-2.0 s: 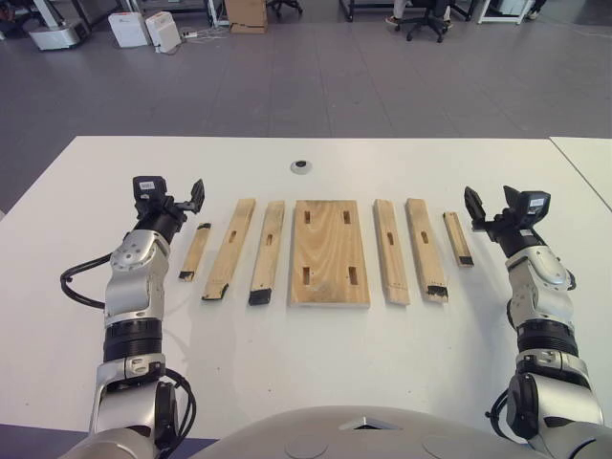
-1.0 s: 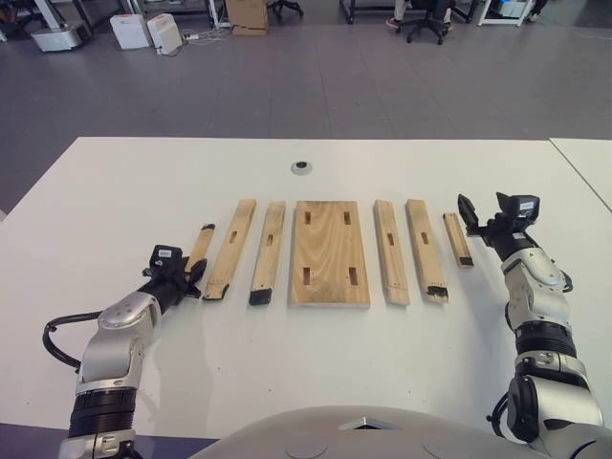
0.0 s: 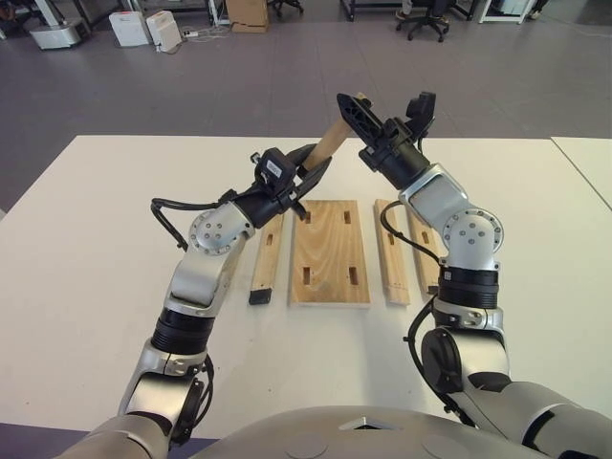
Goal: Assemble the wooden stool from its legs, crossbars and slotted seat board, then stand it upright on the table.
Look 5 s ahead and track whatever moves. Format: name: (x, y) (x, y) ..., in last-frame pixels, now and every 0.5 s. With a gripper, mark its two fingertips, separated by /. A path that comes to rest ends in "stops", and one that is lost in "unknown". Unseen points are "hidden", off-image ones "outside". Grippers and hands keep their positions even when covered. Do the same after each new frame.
slotted wooden seat board: (329, 253) (329, 253) (329, 253) (329, 253) (329, 253) (329, 253) (329, 253) (329, 253) (329, 253) (318, 255) (315, 251)
short wooden crossbar: (331, 141) (361, 171) (391, 202) (412, 220) (416, 216) (403, 198) (389, 179) (369, 188) (304, 211) (272, 225) (310, 232)
wooden stool leg: (391, 251) (395, 251) (398, 251) (403, 251) (404, 247) (386, 227) (368, 207) (343, 212) (276, 229) (230, 238) (263, 220)
wooden stool leg with black tip: (427, 251) (427, 251) (428, 251) (430, 251) (434, 250) (437, 250) stops
left gripper: (318, 143)/(332, 158) (297, 149)/(317, 163) (277, 154)/(302, 169) (265, 158)/(293, 172) (271, 161)/(297, 173) (300, 170)/(319, 173) (330, 178)/(340, 173) (323, 169)/(334, 163) (245, 194)/(256, 186) (207, 203)/(213, 195) (243, 184)/(271, 178)
right gripper: (338, 94)/(356, 98) (364, 133)/(380, 134) (391, 172)/(404, 171) (404, 209)/(419, 206) (395, 236)/(418, 230) (379, 228)/(402, 220) (363, 221)/(386, 209) (343, 230)/(366, 213) (360, 257)/(378, 237) (351, 298)/(365, 276) (345, 278)/(361, 257)

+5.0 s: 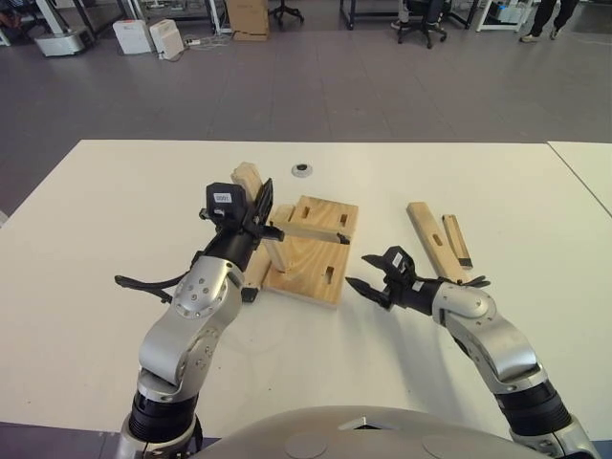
slotted wooden seat board: (315, 251) (320, 251) (334, 254) (334, 254) (334, 254) (335, 254) (339, 252) (344, 250) stops
short wooden crossbar: (310, 232) (318, 236) (345, 252) (345, 252) (345, 252) (347, 252) (358, 247) (369, 243) (373, 239) stops
wooden stool leg: (263, 220) (268, 227) (291, 249) (291, 249) (291, 249) (293, 248) (306, 246) (318, 245) (322, 244) stops
wooden stool leg with black tip: (265, 252) (265, 252) (265, 252) (270, 221) (300, 97) (351, 104) (392, 155) (433, 205) (436, 220) (422, 217) (419, 217)
left gripper: (243, 184)/(271, 178) (260, 158)/(291, 156) (204, 137)/(247, 129) (251, 234)/(283, 237) (268, 132)/(299, 141) (294, 121)/(325, 141) (278, 112)/(317, 137) (262, 104)/(309, 133) (270, 97)/(323, 131) (291, 99)/(346, 136) (303, 116)/(357, 148)
right gripper: (345, 278)/(361, 257) (386, 241)/(405, 225) (420, 207)/(445, 194) (413, 200)/(435, 190) (387, 105)/(407, 105) (373, 30)/(393, 36) (416, 92)/(436, 98) (458, 153)/(478, 160) (449, 173)/(470, 177) (422, 174)/(442, 172) (413, 177)/(434, 172)

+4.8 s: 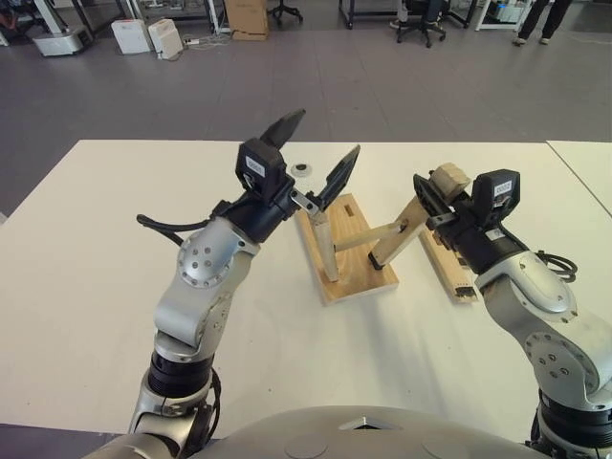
slotted wooden seat board: (344, 249) (344, 250) (347, 247) (349, 239) (328, 256) (307, 273) (316, 273) (330, 277) (331, 272) (336, 265) (348, 259)
short wooden crossbar: (371, 235) (371, 236) (377, 233) (375, 237) (329, 255) (283, 273) (289, 271) (281, 235) (302, 202) (326, 181) (339, 176)
wooden stool leg: (324, 243) (325, 244) (333, 241) (329, 236) (280, 240) (230, 245) (237, 238) (279, 196) (284, 183) (287, 178) (301, 173)
wooden stool leg with black tip: (419, 216) (419, 218) (425, 215) (427, 223) (379, 254) (331, 285) (334, 287) (270, 259) (315, 206) (367, 169) (380, 164)
left gripper: (305, 109)/(360, 145) (299, 125)/(354, 153) (313, 120)/(367, 149) (310, 118)/(364, 148) (271, 186)/(306, 221) (232, 254)/(247, 294) (257, 266)/(265, 306) (247, 211)/(265, 246) (258, 203)/(278, 237) (275, 214)/(293, 248) (287, 216)/(305, 249)
right gripper: (414, 175)/(434, 171) (412, 180)/(433, 174) (437, 133)/(468, 127) (425, 124)/(455, 116) (390, 187)/(412, 174) (355, 250)/(369, 231) (360, 228)/(375, 207) (399, 251)/(409, 227) (379, 247)/(388, 223) (397, 230)/(414, 215) (454, 227)/(479, 224)

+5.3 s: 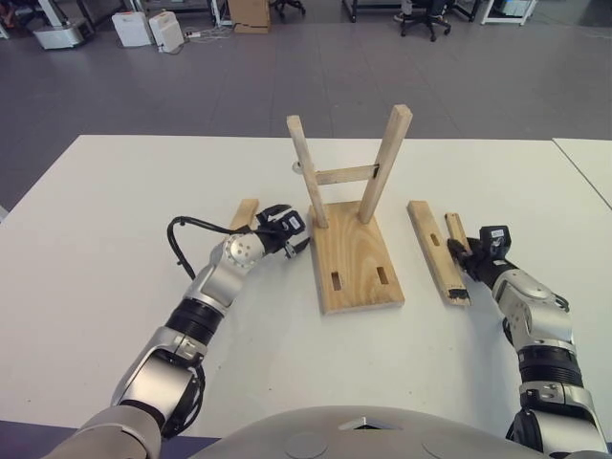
short wooden crossbar: (460, 239) (488, 10) (413, 21) (321, 59) (182, 184) (203, 213) (204, 218) (204, 217) (215, 111) (242, 22) (322, 106)
wooden stool leg with black tip: (229, 250) (229, 250) (229, 250) (229, 250) (229, 250) (224, 250) (217, 252) (217, 250) (242, 142) (281, 51) (350, 136)
left gripper: (291, 207)/(310, 238) (292, 0)/(352, 0) (302, 0)/(345, 0) (283, 30)/(308, 29) (166, 163)/(177, 156) (189, 196)/(200, 189) (193, 203)/(208, 198) (197, 247)/(222, 248) (216, 168)/(249, 175) (245, 93)/(283, 105) (305, 159)/(331, 180)
right gripper: (448, 240)/(469, 238) (416, 0)/(459, 0) (371, 22)/(406, 6) (355, 59)/(384, 33) (435, 149)/(465, 133) (423, 173)/(449, 159) (423, 178)/(449, 163) (409, 181)/(434, 163) (367, 96)/(389, 84) (335, 20)/(354, 17) (369, 73)/(390, 76)

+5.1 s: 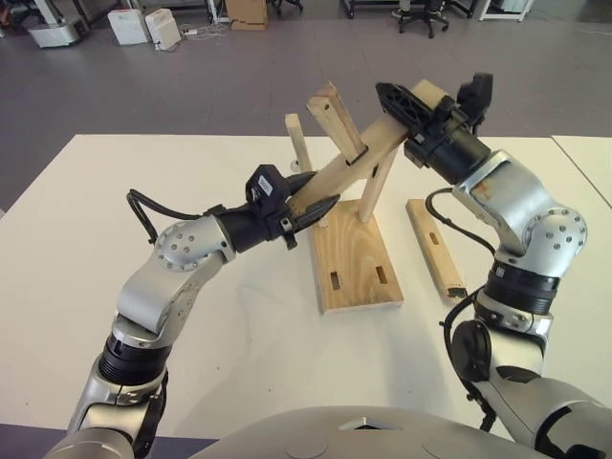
slotted wooden seat board: (352, 257) (352, 257) (355, 254) (361, 247) (368, 248) (367, 248) (368, 248) (368, 248) (368, 248) (368, 248) (356, 246)
short wooden crossbar: (338, 123) (394, 194) (424, 231) (414, 216) (399, 234) (399, 234) (399, 234) (399, 234) (399, 234) (399, 234) (376, 234)
wooden stool leg with black tip: (363, 153) (426, 211) (462, 237) (459, 216) (447, 217) (450, 215) (451, 214) (451, 214) (451, 214) (451, 214) (430, 219)
wooden stool leg with black tip: (437, 251) (437, 251) (437, 251) (437, 251) (437, 251) (437, 251) (441, 250) (437, 174) (411, 5) (412, 5) (353, 85)
left gripper: (318, 172)/(340, 195) (295, 189)/(324, 217) (280, 199)/(313, 228) (277, 196)/(312, 222) (279, 195)/(313, 221) (278, 195)/(313, 221) (278, 192)/(312, 218) (278, 188)/(313, 214) outside outside outside
right gripper: (376, 84)/(397, 88) (442, 154)/(461, 161) (476, 187)/(496, 195) (465, 164)/(485, 167) (436, 173)/(451, 170) (445, 192)/(466, 191) (447, 241)/(473, 238) (429, 194)/(463, 179) (402, 40)/(452, 0) (399, 39)/(446, 0) (390, 126)/(424, 94)

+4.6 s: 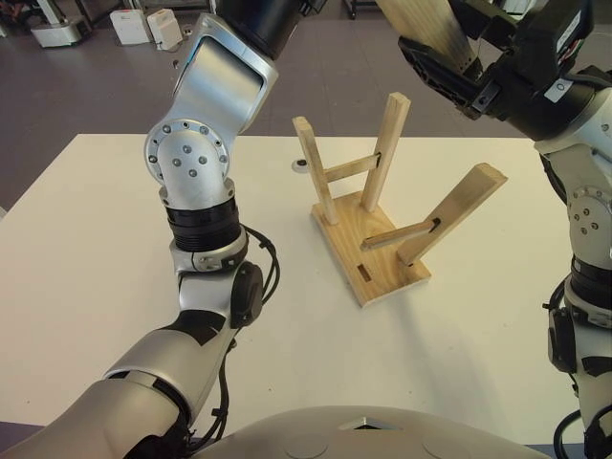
slotted wooden seat board: (368, 248) (353, 246) (338, 243) (334, 241) (332, 239) (333, 239) (341, 241) (344, 242) (344, 242) (344, 242) (322, 273)
short wooden crossbar: (351, 168) (345, 167) (339, 165) (340, 164) (343, 163) (346, 161) (346, 163) (346, 163) (346, 165) (345, 166) (355, 199)
short wooden crossbar: (399, 234) (370, 233) (341, 233) (332, 228) (327, 223) (328, 223) (346, 230) (350, 233) (351, 233) (352, 234) (297, 266)
wooden stool leg: (316, 170) (309, 164) (303, 158) (304, 155) (306, 153) (309, 151) (309, 156) (309, 156) (309, 158) (309, 160) (323, 175)
wooden stool leg with black tip: (385, 152) (381, 154) (378, 156) (378, 158) (380, 159) (383, 158) (385, 156) (386, 155) (384, 157) (383, 158) (396, 203)
wooden stool leg with black tip: (451, 214) (425, 220) (398, 226) (388, 226) (382, 225) (382, 223) (402, 226) (408, 225) (408, 226) (408, 226) (333, 277)
wooden stool leg with black tip: (413, 5) (338, 106) (263, 206) (260, 220) (276, 211) (283, 207) (302, 217) (302, 221) (303, 223) (305, 224) (252, 228)
left gripper: outside outside (218, 193)/(229, 186) (235, 186)/(251, 180) (256, 178)/(280, 171) (275, 189)/(313, 186) (296, 142)/(339, 154) (259, 12)/(313, 14) (280, 55)/(323, 67) (301, 99)/(332, 119) (204, 178)/(232, 189)
right gripper: (399, 38)/(446, 0) (387, 148)/(419, 117) (376, 257)/(393, 234) (370, 278)/(383, 255) (364, 277)/(378, 253) (377, 253)/(395, 233) (455, 120)/(485, 112) (457, 14)/(502, 13) (431, 67)/(468, 62) (406, 119)/(433, 111) (343, 253)/(352, 229)

